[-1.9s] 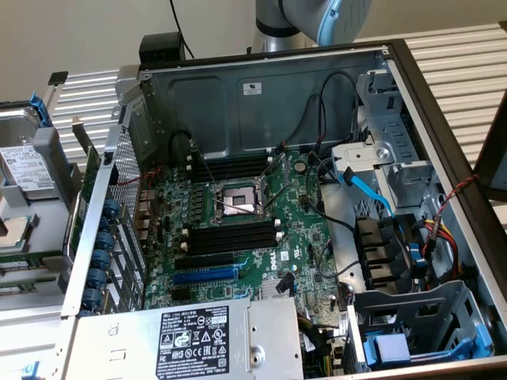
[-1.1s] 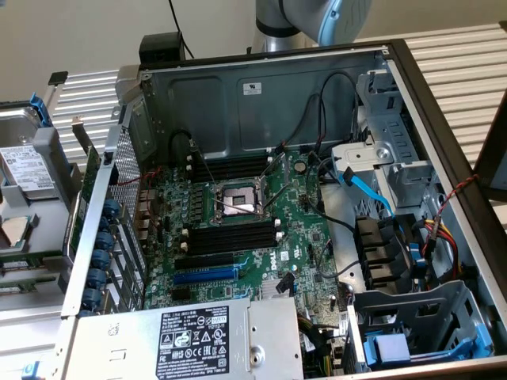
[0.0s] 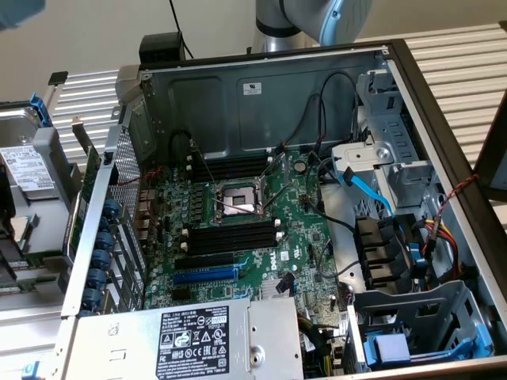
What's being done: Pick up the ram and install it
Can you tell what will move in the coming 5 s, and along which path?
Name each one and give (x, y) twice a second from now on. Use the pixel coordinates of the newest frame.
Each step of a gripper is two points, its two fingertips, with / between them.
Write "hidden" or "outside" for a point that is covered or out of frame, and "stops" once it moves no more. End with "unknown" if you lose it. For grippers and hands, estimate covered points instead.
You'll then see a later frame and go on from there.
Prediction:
black two-finger gripper: (13, 281)/(22, 260) (17, 286)/(25, 263) (21, 289)/(27, 266) (24, 291)/(29, 267) (25, 292)/(30, 268) (26, 293)/(31, 270) (26, 293)/(31, 271) (26, 293)/(31, 271) (26, 290)/(30, 274) (27, 287)/(29, 278) (25, 282)/(26, 279)

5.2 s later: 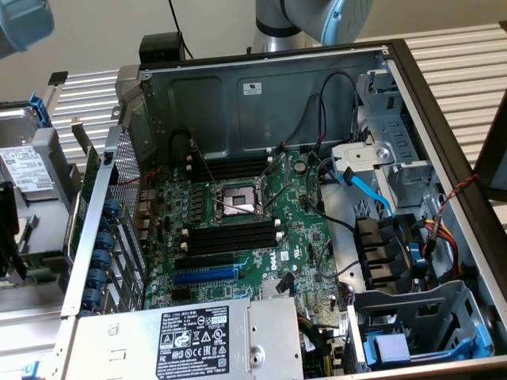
green RAM stick: (7, 279) (4, 268) (1, 255) (0, 241) (0, 228) (1, 215) (1, 202) (1, 189) (6, 174) (11, 159) (16, 145)
black two-finger gripper: (22, 278)/(23, 275) (13, 267)/(14, 264) (6, 254)/(6, 251) (0, 240)/(0, 237) (2, 227)/(2, 224) (4, 214)/(4, 211) (6, 201)/(6, 198) (8, 189)/(8, 185) (13, 174)/(14, 171) (20, 159)/(21, 156) (27, 145)/(27, 141)

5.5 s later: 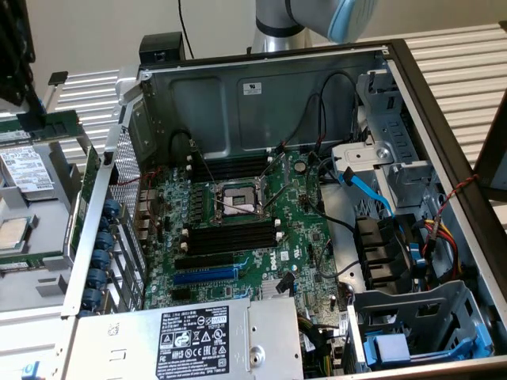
green RAM stick: (21, 130) (40, 127) (59, 123) (79, 121) (99, 118) (119, 115) (139, 113) (155, 113) (169, 117) (181, 120) (191, 123)
black two-finger gripper: (34, 130)/(34, 126) (54, 127)/(54, 123) (74, 123)/(74, 120) (94, 120)/(94, 116) (115, 117)/(115, 113) (135, 114)/(135, 110) (155, 112)/(155, 108) (171, 112)/(171, 108) (184, 116)/(184, 112) (196, 120)/(196, 116) (206, 123)/(206, 119)

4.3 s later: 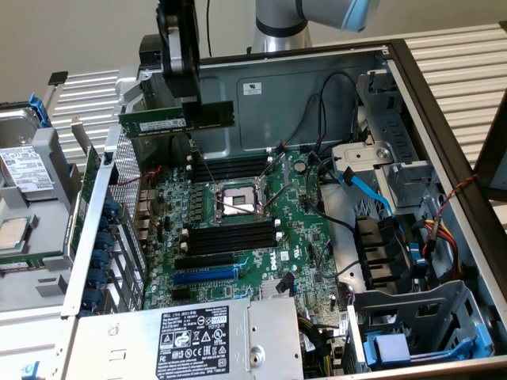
green RAM stick: (177, 119) (187, 122) (195, 125) (198, 130) (205, 133) (210, 137) (214, 143) (216, 149) (219, 156) (222, 162) (224, 168)
black two-finger gripper: (193, 119)/(193, 115) (202, 122)/(202, 118) (210, 125)/(210, 121) (213, 129)/(213, 125) (220, 132)/(220, 128) (225, 137)/(225, 133) (228, 142)/(228, 139) (231, 149)/(231, 145) (233, 155)/(233, 151) (235, 161)/(235, 157) (238, 167)/(238, 163)

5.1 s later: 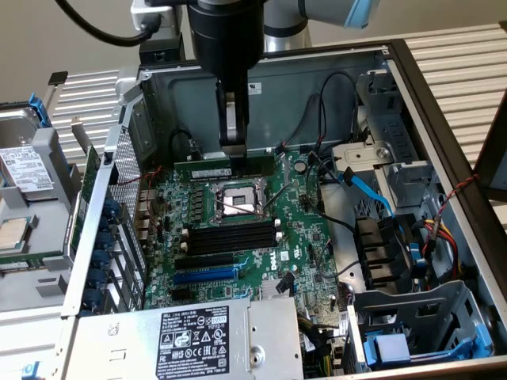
green RAM stick: (224, 169) (225, 175) (227, 180) (228, 184) (230, 187) (230, 194) (230, 199) (230, 204) (230, 210) (230, 212) (230, 216)
black two-finger gripper: (238, 168)/(238, 164) (239, 174)/(239, 170) (241, 179)/(241, 175) (242, 183)/(242, 179) (243, 187)/(243, 183) (244, 193)/(244, 189) (245, 199)/(245, 195) (244, 204)/(244, 200) (244, 209)/(244, 205) (244, 212)/(244, 208) (244, 215)/(244, 211)

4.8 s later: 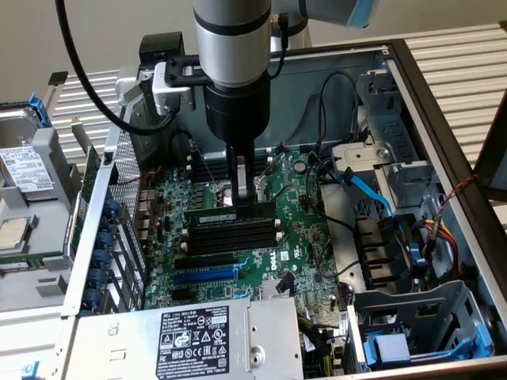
green RAM stick: (230, 214) (230, 218) (231, 221) (231, 223) (231, 224) (231, 225) stops
black two-finger gripper: (244, 213)/(244, 209) (244, 217)/(244, 213) (244, 220)/(244, 216) (244, 221)/(244, 217) (245, 222)/(245, 218) (245, 224)/(245, 220) stops

